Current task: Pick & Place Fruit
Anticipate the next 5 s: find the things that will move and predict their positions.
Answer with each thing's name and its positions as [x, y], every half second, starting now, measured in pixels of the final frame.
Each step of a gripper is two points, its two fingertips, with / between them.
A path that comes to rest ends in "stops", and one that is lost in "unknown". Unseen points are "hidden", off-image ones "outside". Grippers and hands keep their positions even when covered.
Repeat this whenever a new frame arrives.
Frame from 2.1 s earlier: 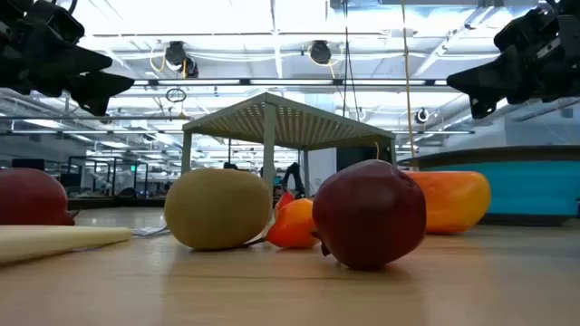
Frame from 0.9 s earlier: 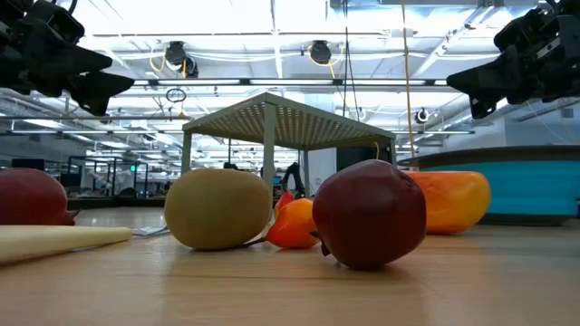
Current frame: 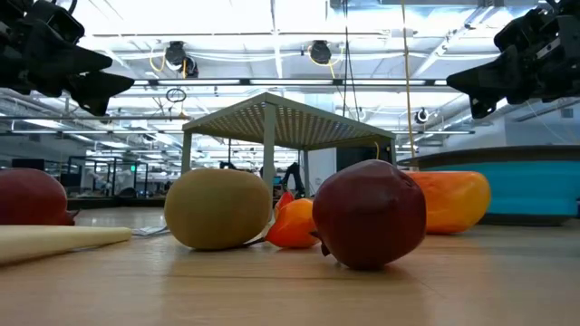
left gripper: [134, 81]/[112, 61] [134, 81]/[112, 61] [134, 81]/[112, 61] [137, 81]/[116, 61] [139, 81]/[121, 61] [140, 75]/[122, 55] [141, 76]/[124, 57] [141, 71]/[126, 52] [141, 48]/[125, 24] [140, 42]/[124, 12] [140, 37]/[124, 4]
right gripper: [447, 81]/[448, 79] [441, 60]/[443, 56] [421, 41]/[423, 38] [426, 80]/[429, 84] [427, 65]/[437, 95] [445, 70]/[457, 111] [468, 91]/[486, 133] [490, 114]/[515, 155] [503, 139]/[535, 181] [509, 153]/[539, 187] [522, 174]/[529, 182]

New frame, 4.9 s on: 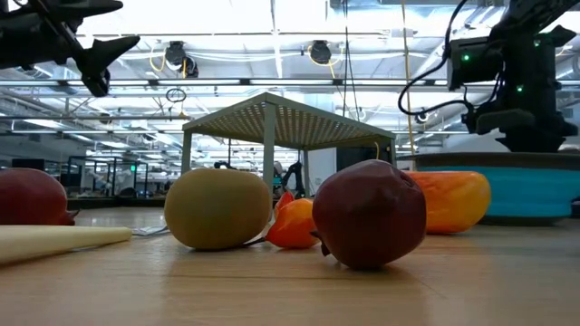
blue collapsible colander: [498, 187] [500, 167] [505, 118] [461, 46] [428, 22] [391, 23] [365, 32] [348, 47] [335, 47] [330, 35] [328, 29]
left gripper: [140, 38]/[123, 5] [141, 36]/[125, 2] [141, 36]/[127, 3] [142, 41]/[130, 10] [142, 40]/[132, 13] [160, 34]/[154, 9] [194, 21]/[191, 3] [236, 4]/[237, 0] outside [267, 1]/[276, 0] [269, 10]/[282, 6]
right gripper: [520, 172]/[529, 183] [522, 158]/[525, 161] [514, 111]/[517, 114] [482, 38]/[484, 35] [454, 17]/[455, 12] [423, 25]/[424, 19] [399, 38]/[400, 33] [385, 55]/[385, 50] [371, 62]/[369, 59] [365, 54]/[363, 51] [363, 49]/[361, 47]

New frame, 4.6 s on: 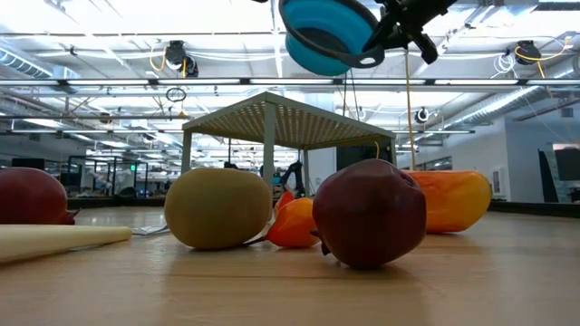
blue collapsible colander: [329, 32] [328, 29] [327, 26] [326, 28] [326, 24] [327, 22] [324, 22] [323, 22] [322, 23] [321, 23] [318, 25]
left gripper: [267, 1]/[276, 0] [269, 12]/[283, 7] [271, 23]/[290, 15] [267, 28]/[287, 22] [268, 34]/[289, 23] [271, 39]/[293, 23] [273, 40]/[294, 22] [275, 41]/[295, 22] [277, 40]/[292, 25] [282, 34]/[286, 27] [280, 43]/[283, 35]
right gripper: [364, 52]/[362, 49] [363, 49]/[361, 46] [361, 46]/[359, 43] [359, 45]/[357, 42] [358, 40]/[356, 37] [359, 38]/[358, 36] [358, 38]/[356, 36] [356, 37]/[354, 36] [356, 38]/[354, 36] [356, 38]/[353, 34] [359, 43]/[349, 33]

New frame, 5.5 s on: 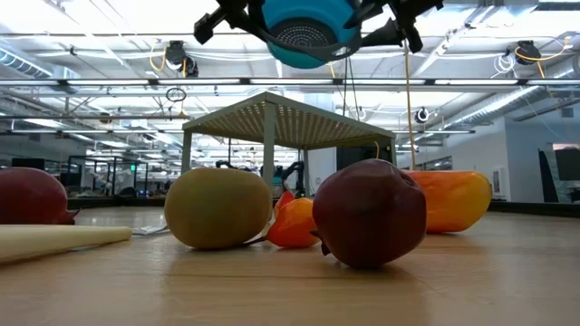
blue collapsible colander: [307, 24] [299, 39] [290, 36] [283, 31] [277, 24] [274, 28] [270, 35] [268, 41] [269, 55] [265, 61] [264, 63]
left gripper: [269, 42]/[271, 34] [259, 57]/[262, 51] [251, 54]/[253, 47] [245, 50]/[247, 41] [240, 44]/[244, 34] [233, 49]/[237, 38] [225, 56]/[231, 45] [223, 61]/[229, 51] [222, 73]/[230, 61] [215, 78]/[223, 66] [213, 79]/[222, 67]
right gripper: [357, 44]/[343, 27] [360, 45]/[346, 29] [363, 41]/[357, 32] [377, 31]/[375, 26] [406, 11]/[405, 7] [420, 10]/[420, 6] [431, 15]/[433, 11] [455, 7]/[457, 4] [467, 10]/[469, 6] stops

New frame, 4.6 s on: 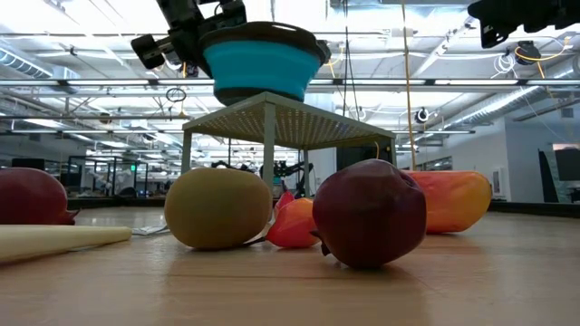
left gripper: [213, 79]/[222, 67] [213, 79]/[222, 67] [213, 79]/[223, 67] [211, 82]/[230, 67] [202, 86]/[245, 69] [200, 87]/[247, 69] [191, 86]/[239, 67] [180, 67]/[223, 46] [169, 43]/[206, 20] [165, 25]/[192, 0] [169, 43]/[178, 15]
right gripper: [467, 12]/[469, 8] [467, 12]/[469, 8] [467, 12]/[469, 8] [467, 12]/[469, 8] [467, 12]/[469, 8] [467, 12]/[469, 8] [467, 12]/[469, 8] [467, 12]/[469, 8] [467, 12]/[469, 8] [466, 12]/[469, 8] [459, 21]/[461, 17]

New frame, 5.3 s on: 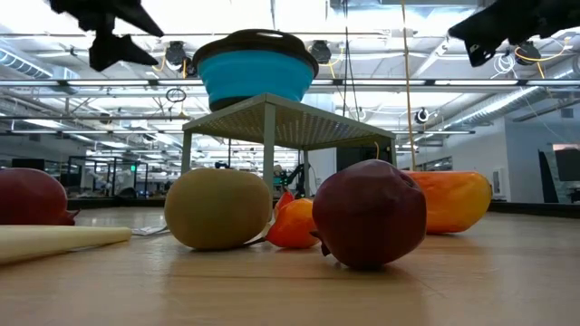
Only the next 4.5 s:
left gripper: [159, 63]/[163, 35] [136, 62]/[135, 34] [130, 60]/[124, 30] [133, 64]/[119, 32] [126, 73]/[109, 41] [122, 74]/[101, 41] [120, 78]/[98, 47] stops
right gripper: [448, 34]/[449, 30] [422, 21]/[424, 16] [407, 3]/[409, 3] [399, 0]/[401, 0] outside outside [411, 14]/[418, 17] [409, 8]/[414, 28] [409, 1]/[411, 32] [408, 0]/[409, 29]

